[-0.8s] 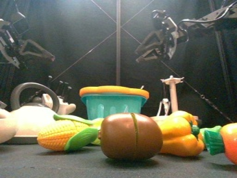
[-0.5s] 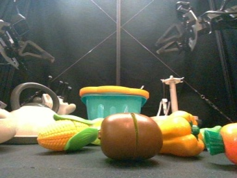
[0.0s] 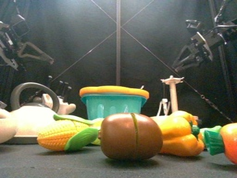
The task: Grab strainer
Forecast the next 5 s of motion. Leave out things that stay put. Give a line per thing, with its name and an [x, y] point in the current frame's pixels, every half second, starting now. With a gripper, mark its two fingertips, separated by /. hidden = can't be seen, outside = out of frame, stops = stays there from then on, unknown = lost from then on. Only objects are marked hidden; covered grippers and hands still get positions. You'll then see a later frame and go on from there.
white toy strainer with black handle: [176, 105] [175, 105] [174, 105] [181, 104] [184, 104] [184, 104] [184, 104] [184, 104] [183, 104] [184, 104] [186, 103]
right gripper: [173, 67]/[176, 71] [178, 74]/[181, 78] [180, 78]/[182, 82] [179, 80]/[181, 83] [179, 76]/[180, 78] [186, 73]/[188, 75] [185, 77]/[187, 79] [180, 80]/[183, 83] [180, 85]/[182, 87] [177, 84]/[180, 87] [178, 88]/[180, 91]

